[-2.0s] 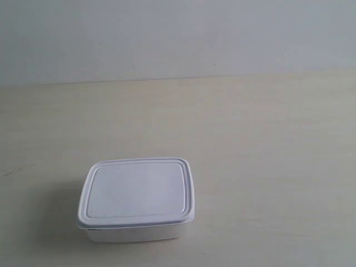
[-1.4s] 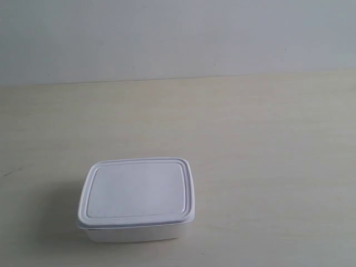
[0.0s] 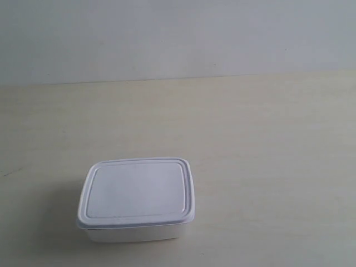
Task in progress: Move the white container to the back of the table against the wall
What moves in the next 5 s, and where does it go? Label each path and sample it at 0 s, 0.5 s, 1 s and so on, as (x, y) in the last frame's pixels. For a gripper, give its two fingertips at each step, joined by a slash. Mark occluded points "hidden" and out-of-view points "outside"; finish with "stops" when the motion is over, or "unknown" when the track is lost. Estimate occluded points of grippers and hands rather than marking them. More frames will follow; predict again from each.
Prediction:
white lidded container: (136, 199) (136, 199) (136, 199) (136, 199) (136, 199) (136, 199) (136, 199) (136, 199) (136, 199) (142, 190) (146, 177)
robot's left gripper: outside outside outside outside (43, 221)/(43, 221) (52, 226)/(52, 226) (72, 234)/(73, 234) (97, 264)/(98, 264) (97, 250)/(97, 250) (104, 234)/(105, 234) (111, 212)/(111, 212)
robot's right gripper: outside outside outside outside (254, 181)/(255, 181) (218, 208)/(219, 208) (183, 240)/(183, 239) (171, 233)/(172, 232) (170, 237)/(171, 237) (164, 222)/(165, 222) (160, 204)/(160, 204)

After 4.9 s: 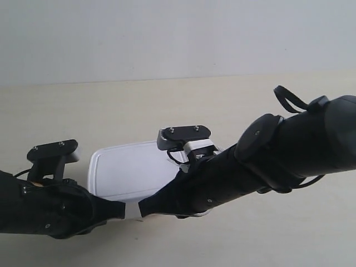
white lidded container: (146, 180) (146, 165) (146, 153) (148, 141) (152, 129) (158, 115) (158, 115) (157, 115) (159, 110) (159, 104) (158, 101)
robot's left gripper: (107, 218)/(108, 218) (113, 189)/(113, 189) (110, 175)/(110, 175) (112, 161)/(112, 161) (120, 148)/(120, 148) (121, 133)/(122, 133) (119, 143)/(119, 143) (135, 141)/(136, 141) (144, 130)/(144, 130) (138, 120)/(138, 120) (140, 123)/(141, 123)
robot's right gripper: (162, 208)/(163, 208) (154, 182)/(155, 182) (148, 180)/(148, 179) (159, 166)/(160, 166) (162, 148)/(162, 148) (170, 130)/(171, 130) (170, 134)/(171, 134) (172, 135)/(173, 135) (183, 129)/(183, 129) (189, 118)/(189, 118) (182, 114)/(182, 114)

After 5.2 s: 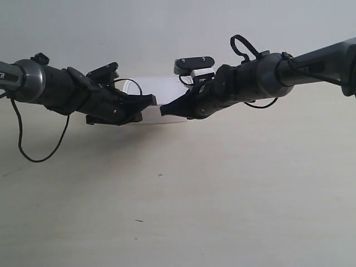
white lidded container: (158, 100) (159, 96) (158, 93) (158, 90) (159, 87) (159, 84) (159, 83) (160, 82) (160, 82) (162, 82) (164, 81)
robot's left gripper: (142, 118)/(142, 118) (138, 114)/(139, 114) (139, 108)/(139, 108) (140, 106)/(140, 106) (140, 104)/(141, 104) (139, 100)/(139, 100) (136, 99)/(137, 99) (136, 99)/(136, 99) (136, 99)/(136, 99) (139, 98)/(139, 98) (136, 97)/(136, 97)
robot's right gripper: (182, 113)/(182, 113) (183, 111)/(183, 111) (183, 106)/(183, 106) (181, 106)/(182, 106) (188, 100)/(188, 100) (184, 96)/(185, 96) (185, 94)/(185, 94) stops

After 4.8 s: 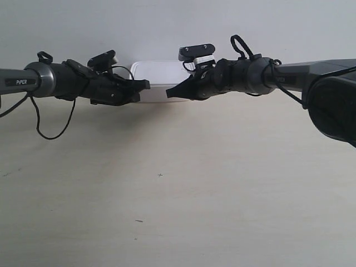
robot's left gripper: (139, 97)/(139, 97) (134, 97)/(135, 97) (125, 104)/(125, 104) (109, 98)/(109, 98) (94, 90)/(94, 89) (18, 127)/(18, 127) (28, 218)/(28, 218) (34, 244)/(34, 245) outside (12, 265)/(13, 265) outside
robot's right gripper: (186, 92)/(186, 92) (186, 92)/(186, 92) (186, 100)/(186, 99) (200, 98)/(200, 98) (230, 86)/(230, 86) (313, 105)/(313, 105) outside outside outside outside outside

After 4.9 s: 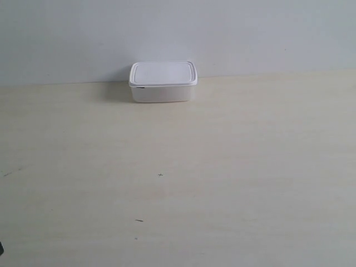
robot's left gripper: (1, 244)/(2, 244) outside outside outside outside outside outside outside stops

